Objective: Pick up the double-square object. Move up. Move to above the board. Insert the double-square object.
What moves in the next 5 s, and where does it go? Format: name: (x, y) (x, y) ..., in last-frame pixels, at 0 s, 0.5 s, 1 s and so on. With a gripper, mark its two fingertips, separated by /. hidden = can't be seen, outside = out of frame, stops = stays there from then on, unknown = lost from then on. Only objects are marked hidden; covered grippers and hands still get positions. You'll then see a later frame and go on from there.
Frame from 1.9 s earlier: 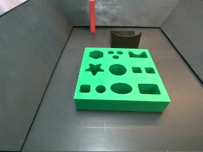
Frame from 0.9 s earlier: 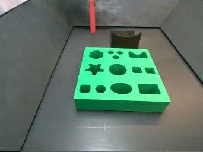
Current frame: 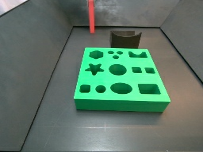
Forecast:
red double-square peg: (92, 16) (91, 10) (87, 3) (81, 0) (77, 0) (75, 0) (77, 0) (83, 0) (91, 0) (100, 0) (108, 0)
gripper: (96, 6)/(88, 7) outside outside outside outside outside outside outside outside outside outside

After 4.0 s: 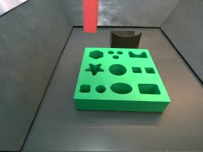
red double-square peg: (91, 0) (100, 0) (108, 0) (120, 0) (133, 0) (141, 1) (145, 4) (154, 23) (158, 32) (153, 40) (155, 44)
gripper: outside outside outside outside outside outside outside (164, 7)/(158, 2) (167, 21)/(163, 16) (159, 31)/(155, 24) (163, 35)/(159, 29)

